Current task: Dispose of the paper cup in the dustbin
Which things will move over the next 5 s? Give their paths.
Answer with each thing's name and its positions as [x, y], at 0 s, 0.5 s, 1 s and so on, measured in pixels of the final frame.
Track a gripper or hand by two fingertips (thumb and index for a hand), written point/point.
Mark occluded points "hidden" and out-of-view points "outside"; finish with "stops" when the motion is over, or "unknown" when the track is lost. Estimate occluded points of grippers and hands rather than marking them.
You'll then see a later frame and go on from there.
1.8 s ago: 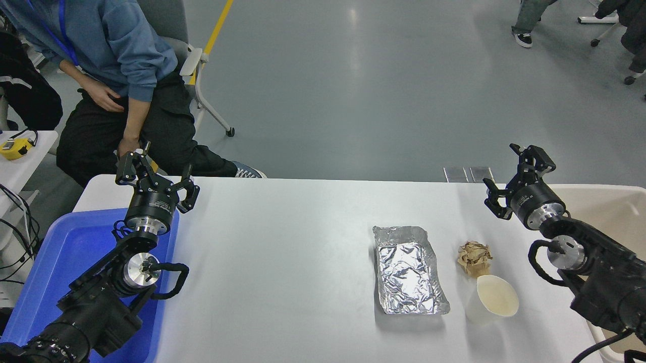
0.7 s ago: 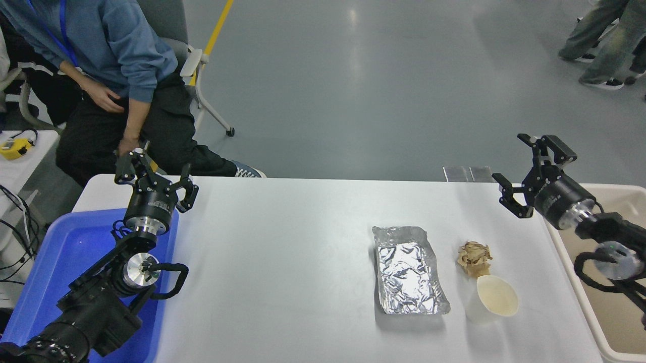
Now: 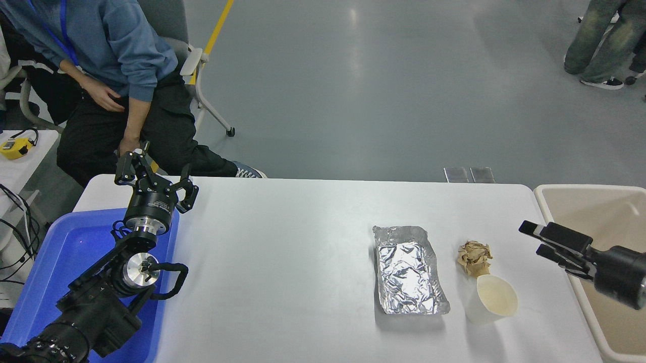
white paper cup: [492, 300] [492, 300] [489, 300] [489, 300] [489, 300] [490, 302] [492, 301] [509, 279] [553, 239] [603, 202] [643, 175]
human hand on the left: [120, 97]/[123, 109] [122, 96]/[125, 109] [108, 56]/[114, 67] outside outside outside outside outside outside outside outside
human hand on the right: [115, 153]/[122, 164] [115, 153]/[122, 164] [113, 135]/[115, 143] [88, 107]/[92, 116] [74, 97]/[79, 107] stops
robot's right gripper: [518, 219]/[531, 241] [506, 286]/[530, 289] [484, 286]/[508, 286] [480, 286]/[506, 285] [488, 291]/[514, 287] [485, 296]/[503, 294] [493, 297]/[493, 297] [504, 285]/[504, 285] [560, 232]/[560, 232] [625, 195]/[625, 195] outside

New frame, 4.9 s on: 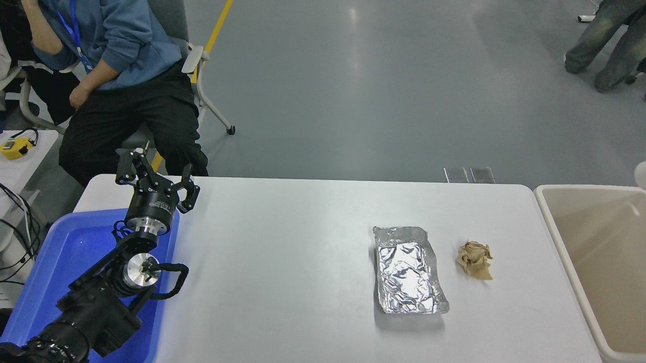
white paper cup: [643, 175] hidden [642, 222] [636, 241] [614, 269] hidden hidden hidden hidden hidden hidden
second person's hand: outside [18, 105]/[27, 91] [18, 103]/[30, 108] [19, 107]/[30, 127] [19, 115]/[28, 134] [19, 103]/[28, 122] [8, 97]/[18, 96] outside outside outside outside
robot's right gripper: outside outside outside outside [642, 267]/[645, 274] [635, 261]/outside outside [609, 159]/[620, 197] [524, 134]/[530, 171] [489, 164]/[502, 194] [482, 149]/[485, 186]

